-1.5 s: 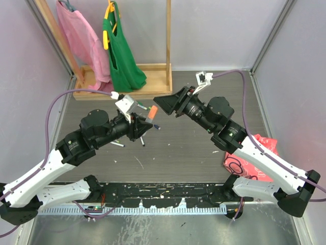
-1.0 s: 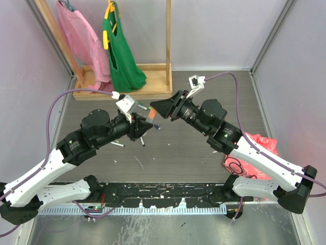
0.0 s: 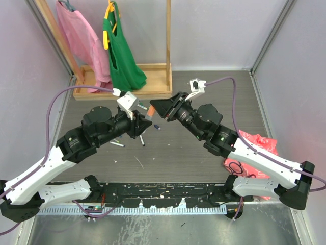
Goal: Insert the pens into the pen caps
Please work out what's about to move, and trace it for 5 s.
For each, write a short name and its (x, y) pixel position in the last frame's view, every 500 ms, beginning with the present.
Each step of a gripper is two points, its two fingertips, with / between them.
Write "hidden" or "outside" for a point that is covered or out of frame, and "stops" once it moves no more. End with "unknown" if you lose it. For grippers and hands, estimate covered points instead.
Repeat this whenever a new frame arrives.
orange-capped highlighter: (149, 116) (149, 117) (150, 117) (150, 118) (149, 117) (149, 122) (156, 127) (163, 132) (175, 129) (182, 129) (183, 133)
robot's left gripper: (147, 117)/(151, 120) (146, 123)/(149, 127) (144, 127)/(148, 130) (149, 119)/(152, 123) (147, 117)/(150, 121) (147, 126)/(150, 129) (153, 129)/(156, 131) (162, 132)/(166, 133) (174, 129)/(178, 129) (181, 129)/(185, 129) (180, 135)/(184, 135)
robot's right gripper: (151, 102)/(153, 102) (150, 112)/(152, 112) (147, 117)/(150, 117) (154, 104)/(157, 104) (156, 100)/(163, 99) (175, 114)/(184, 111) (181, 144)/(192, 142) (186, 154)/(198, 155) (185, 158)/(198, 159) stops

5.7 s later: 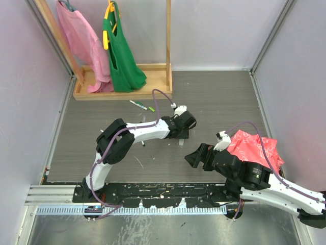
robot's left gripper: (180, 135)/(186, 135) (178, 128)/(185, 129) (158, 132)/(167, 133) (128, 140)/(137, 139) (110, 141)/(119, 139) (111, 146)/(121, 143) (111, 147)/(121, 142) (114, 147)/(122, 143) (116, 147)/(119, 145) (111, 148)/(112, 147) (116, 143)/(117, 142)
robot's right gripper: (185, 157)/(199, 158) (186, 157)/(200, 158) (185, 157)/(200, 158) (178, 157)/(194, 157) (168, 148)/(185, 147) (166, 149)/(183, 148) (168, 148)/(185, 147) (172, 150)/(189, 148) (172, 150)/(189, 149) (172, 150)/(189, 149) (164, 152)/(179, 148)

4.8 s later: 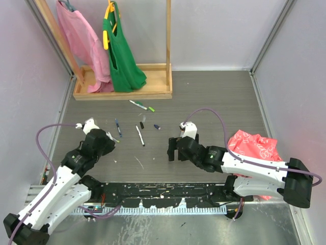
white pen with blue tip: (110, 141) (129, 143) (147, 146) (152, 146) (155, 145) (156, 145) (156, 145) (156, 145) (152, 145) (141, 144) (124, 143)
robot's left gripper: (112, 143)/(113, 142) (127, 142)/(128, 142) (145, 149)/(146, 150) (151, 147)/(152, 147) (154, 149)/(155, 149) (155, 149)/(156, 149) (154, 147)/(157, 149) (156, 145)/(160, 146) (157, 145)/(158, 145) (146, 143)/(147, 144) (127, 145)/(128, 145)
robot's right gripper: (169, 152)/(185, 148) (157, 146)/(169, 145) (155, 138)/(162, 140) (153, 140)/(159, 142) (153, 140)/(157, 142) (156, 141)/(156, 141) (156, 141)/(156, 141) (156, 141)/(157, 141) (155, 140)/(157, 140) (157, 139)/(166, 139) (159, 135)/(168, 133)

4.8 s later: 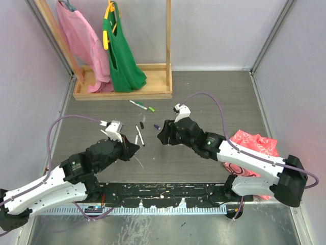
white pen with blue tip: (135, 144) (110, 143) (104, 146) (108, 146) stops
blue pen cap: (157, 127) hidden (157, 127) hidden hidden hidden hidden hidden (158, 147) stops
robot's left gripper: (137, 145)/(138, 145) (113, 144)/(114, 145) (106, 147)/(107, 147) (110, 148)/(111, 148) stops
robot's right gripper: (159, 135)/(168, 133) (154, 131)/(161, 127) (155, 127)/(161, 124) (157, 129)/(160, 126) (158, 128)/(160, 126) (160, 143)/(161, 140) (160, 152)/(162, 149) (161, 154)/(164, 147) (163, 152)/(166, 146) (164, 148)/(168, 141) (161, 144)/(166, 138)

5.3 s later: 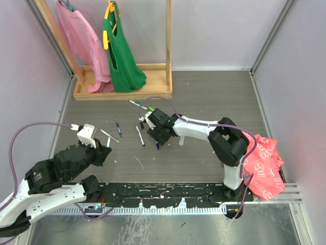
white pen with blue tip: (107, 146) (107, 146) (107, 146) (106, 146) (105, 146) (108, 146) (124, 141) (150, 145) (164, 149) stops
blue pen cap: (158, 146) (158, 146) (158, 146) (158, 146) (158, 146) (163, 144) hidden (174, 129) stops
robot's left gripper: (109, 148)/(111, 148) (109, 148)/(110, 148) (109, 148)/(110, 148) (108, 148)/(109, 148) (108, 148)/(109, 148) (110, 147)/(111, 147) (126, 142)/(127, 142) (152, 144)/(152, 144) (168, 151)/(168, 152) (168, 149)/(169, 150) (167, 148)/(167, 149)
robot's right gripper: (160, 142)/(165, 136) (154, 140)/(162, 137) (154, 143)/(161, 141) (155, 145)/(161, 143) (156, 145)/(159, 144) (162, 143)/(164, 142) (169, 128)/(172, 127) (174, 126)/(176, 125) (176, 124)/(177, 124) (175, 124)/(176, 124) (174, 126)/(174, 126)

